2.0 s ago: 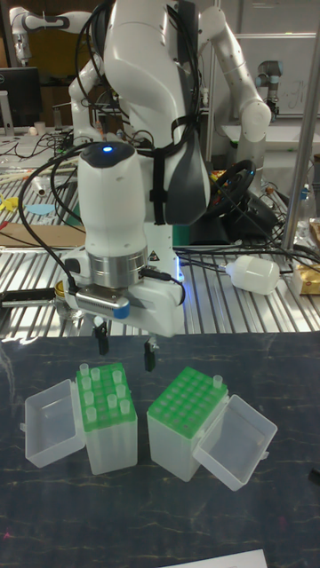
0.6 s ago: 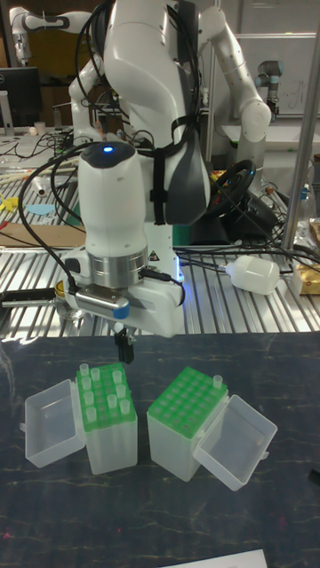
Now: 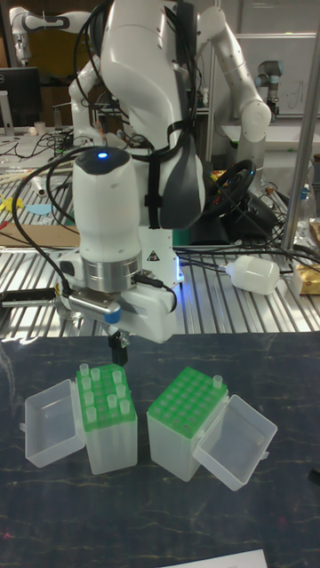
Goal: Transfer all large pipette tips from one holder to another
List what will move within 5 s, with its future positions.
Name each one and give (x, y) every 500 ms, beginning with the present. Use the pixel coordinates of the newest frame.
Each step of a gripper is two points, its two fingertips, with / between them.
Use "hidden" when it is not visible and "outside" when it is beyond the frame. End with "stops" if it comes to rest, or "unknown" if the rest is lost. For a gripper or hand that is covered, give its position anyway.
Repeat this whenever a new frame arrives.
robot gripper with black fingers: (118, 363)/(123, 365) (116, 365)/(121, 367) (114, 367)/(119, 369) (110, 366)/(123, 371) (106, 364)/(127, 374) (100, 362)/(134, 376) (96, 360)/(139, 379) (98, 363)/(140, 381) (99, 365)/(141, 383) (99, 365)/(140, 383) (100, 366)/(138, 384)

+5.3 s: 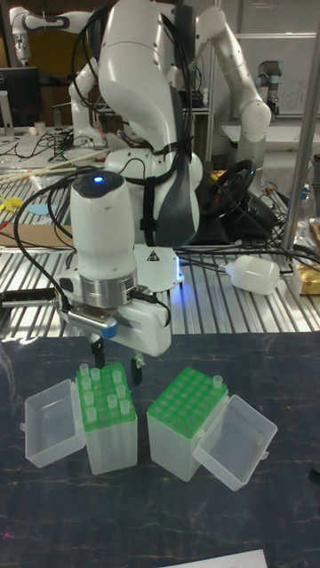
translucent large pipette tip: (119, 400) (119, 400) (118, 400) (118, 397) (118, 390) (119, 383) (120, 372) (122, 360) (124, 351) (126, 341) (130, 335)
robot gripper with black fingers: (100, 367)/(137, 384) (105, 369)/(132, 382) (110, 372)/(126, 379) (114, 370)/(123, 375) (114, 363)/(124, 367) (115, 355)/(124, 359) (116, 344)/(126, 348) (118, 331)/(127, 335) (120, 320)/(129, 324) (121, 309)/(131, 314) (125, 303)/(135, 307)

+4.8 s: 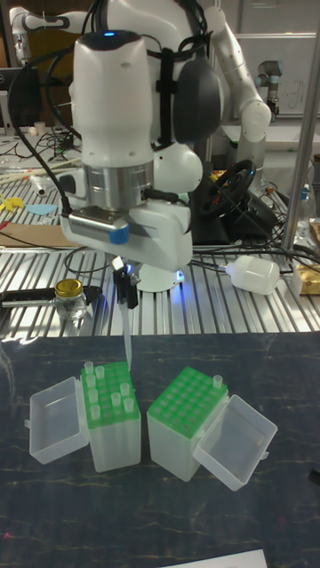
translucent large pipette tip: (127, 335) (138, 336) (151, 337) (160, 338) (163, 339) (166, 340) (170, 339) (176, 340) (188, 345) (199, 350) (201, 353)
robot gripper with black fingers: (122, 303)/(133, 307) (133, 304)/(143, 308) (147, 305)/(157, 310) (156, 306)/(166, 311) (159, 307)/(169, 312) (161, 308)/(172, 313) (164, 308)/(175, 312) (170, 310)/(181, 314) (182, 315)/(193, 319) (194, 319)/(205, 323) (196, 322)/(207, 326)

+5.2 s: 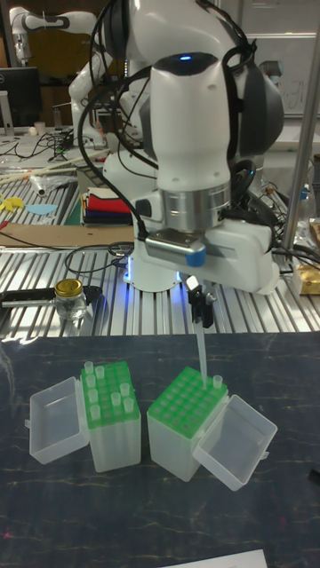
translucent large pipette tip: (202, 353) (204, 354) (206, 355) (207, 356) (207, 358) (207, 360) stops
robot gripper with black fingers: (197, 322)/(207, 326) (200, 323)/(210, 327) (202, 323)/(213, 327) (204, 324)/(214, 328) (204, 327)/(214, 331) (203, 329)/(214, 334) stops

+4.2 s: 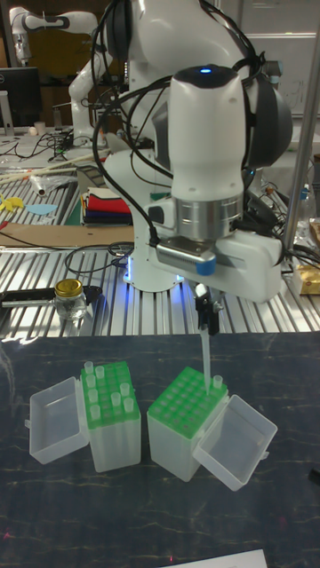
translucent large pipette tip: (206, 360) (207, 362) (207, 363) (207, 365) (207, 368) (207, 370) (207, 376) (207, 382) (207, 390) (206, 406) (205, 416)
robot gripper with black fingers: (203, 329)/(214, 333) (203, 330)/(214, 335) (204, 331)/(214, 336) (204, 334)/(214, 338) (204, 336)/(214, 340) (204, 339)/(214, 343) (204, 345)/(215, 350) (204, 353)/(216, 359) (202, 356)/(219, 365) (193, 352)/(229, 371) (185, 350)/(234, 374)

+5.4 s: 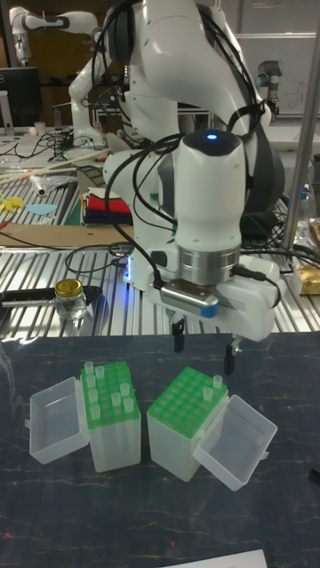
robot gripper with black fingers: (179, 351)/(229, 373) (162, 356)/(213, 375) (146, 363)/(197, 380) (130, 370)/(182, 385) (118, 377)/(170, 389) (111, 381)/(162, 392) (106, 384)/(157, 394) (104, 385)/(156, 394) (103, 385)/(154, 395) (104, 387)/(152, 395) (106, 388)/(150, 395)

